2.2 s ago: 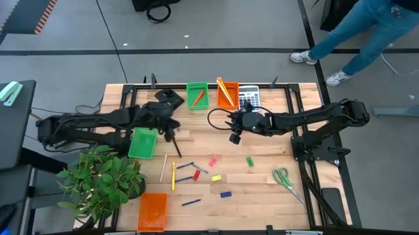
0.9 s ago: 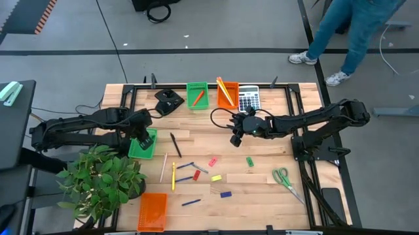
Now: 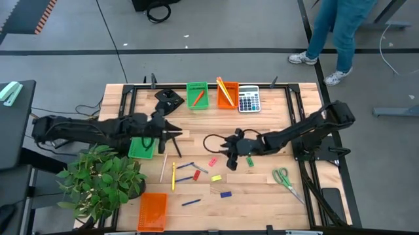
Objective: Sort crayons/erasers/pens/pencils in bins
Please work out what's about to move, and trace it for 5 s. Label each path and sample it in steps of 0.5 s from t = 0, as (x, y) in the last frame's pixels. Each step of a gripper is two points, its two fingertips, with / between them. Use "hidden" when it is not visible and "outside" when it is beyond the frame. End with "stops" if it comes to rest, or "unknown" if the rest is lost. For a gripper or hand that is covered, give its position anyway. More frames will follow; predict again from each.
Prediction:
pink eraser: (213, 161) (213, 161) hidden hidden (213, 161) (213, 161) (213, 160) (211, 156) (213, 143) (216, 132) (210, 135)
robot's left gripper: (182, 129)/(182, 133) (173, 118)/(174, 120) (176, 122)/(176, 124) (178, 134)/(179, 136) (178, 135)/(178, 137) (178, 130)/(179, 133) (178, 130)/(179, 132) (178, 130)/(179, 133) (178, 130)/(178, 134) (178, 126)/(179, 129) (178, 130)/(179, 133)
robot's right gripper: (219, 150)/(221, 145) (220, 149)/(223, 145) (208, 153)/(210, 149) (209, 161)/(211, 156) (210, 164)/(209, 159) (214, 167)/(211, 160) (214, 161)/(212, 155) (212, 158)/(212, 157) (209, 143)/(209, 142) (215, 126)/(216, 125) (219, 113)/(219, 112)

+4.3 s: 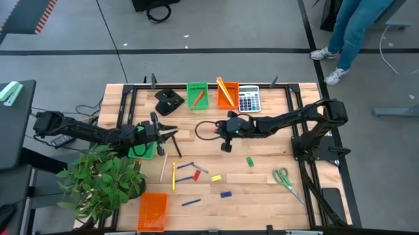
pink eraser: (218, 131) (213, 134) (207, 137) (202, 140) (188, 138) (183, 136) (183, 135) (183, 133) (183, 133) (183, 134) (179, 140)
robot's left gripper: (177, 127)/(178, 130) (178, 129)/(179, 133) (178, 130)/(179, 133) (178, 129)/(179, 132) (179, 140)/(179, 143) (179, 131)/(180, 140) (179, 130)/(180, 138) (181, 129)/(182, 135) (187, 131)/(187, 133) (187, 132)/(187, 133) (185, 138)/(185, 139)
robot's right gripper: (215, 131)/(216, 131) (219, 115)/(219, 114) (211, 111)/(212, 110) (200, 141)/(200, 139) (188, 140)/(188, 138) (183, 136)/(183, 134) (183, 136)/(183, 135) (183, 134)/(183, 133) (184, 134)/(184, 132) (184, 134)/(184, 132) (183, 139)/(184, 134)

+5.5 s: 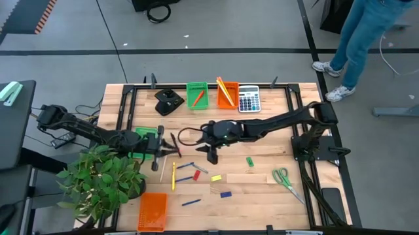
pink eraser: (174, 151) (162, 174) (153, 187) (151, 193) (155, 192) (155, 191) (153, 188) stops
potted plant: (101, 183) (101, 183) (101, 183) (92, 188) (100, 186) stops
robot's left gripper: (180, 150)/(179, 151) (167, 176)/(166, 177) (156, 190)/(154, 190) (153, 194)/(151, 195) (158, 194)/(156, 194) (156, 195)/(153, 196) (160, 192)/(158, 193) (180, 163)/(178, 166) (181, 160)/(179, 162) (182, 157)/(180, 160) (182, 162)/(180, 165)
robot's right gripper: (196, 150)/(197, 143) (208, 170)/(208, 163) (210, 173)/(212, 166) (210, 169)/(212, 162) (211, 165)/(214, 158) (211, 165)/(214, 159) (210, 162)/(214, 156) (209, 156)/(212, 149) (215, 144)/(217, 138) (229, 131)/(232, 125) (247, 117)/(252, 113)

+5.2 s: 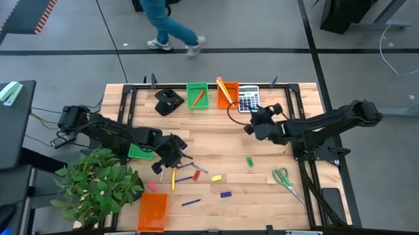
yellow pen: (174, 176) (174, 176) (174, 176) (173, 176) (172, 175) (172, 174) (173, 174) (180, 170) (195, 144) (201, 107) (200, 93)
robot's left gripper: (181, 164)/(178, 167) (181, 167)/(176, 170) (182, 168)/(175, 172) (183, 165)/(176, 170) (175, 170)/(167, 174) (176, 172)/(168, 175) (173, 173)/(171, 174) (181, 170)/(179, 171) (196, 154)/(194, 155) (202, 98)/(202, 100) (201, 96)/(202, 97)
robot's right gripper: (250, 110)/(256, 106) (248, 114)/(253, 110) (246, 118)/(251, 113) (246, 118)/(251, 114) (246, 119)/(250, 114) (245, 120)/(250, 115) (246, 120)/(250, 115) (245, 120)/(250, 115) (245, 121)/(250, 116) (249, 121)/(254, 116) (250, 120)/(255, 116)

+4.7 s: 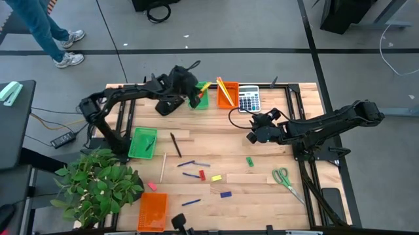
black pen: (175, 145) (175, 145) (175, 145) (175, 145) (175, 145) (175, 145) (175, 145) (176, 145) (176, 145) (176, 145) (189, 130)
robot's left gripper: (201, 92)/(202, 93) (200, 93)/(201, 94) (197, 93)/(200, 96) (198, 104)/(198, 110) (185, 136)/(181, 139) (179, 143)/(175, 146) (177, 143)/(173, 145) (177, 141)/(173, 143) (177, 142)/(173, 144) (176, 143)/(175, 143) (184, 138)/(183, 139)

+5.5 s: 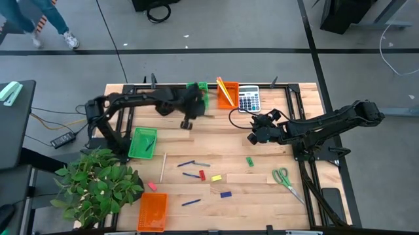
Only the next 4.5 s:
black pen: (201, 116) (197, 91) (199, 88) (198, 95) stops
robot's left gripper: (200, 114)/(199, 115) (193, 87)/(194, 88) (199, 91)/(200, 92) (193, 92)/(196, 95) (195, 98)/(197, 103) (199, 131)/(198, 136) (211, 135)/(211, 140) (200, 139)/(200, 144) (189, 145)/(189, 151) (190, 159)/(190, 165)
robot's right gripper: (251, 122)/(255, 118) (251, 122)/(255, 118) (251, 122)/(255, 118) (251, 123)/(255, 118) (251, 123)/(255, 118) (250, 125)/(254, 121) (249, 127)/(254, 122) (240, 116)/(245, 112) (240, 128)/(244, 123) (242, 114)/(247, 109)

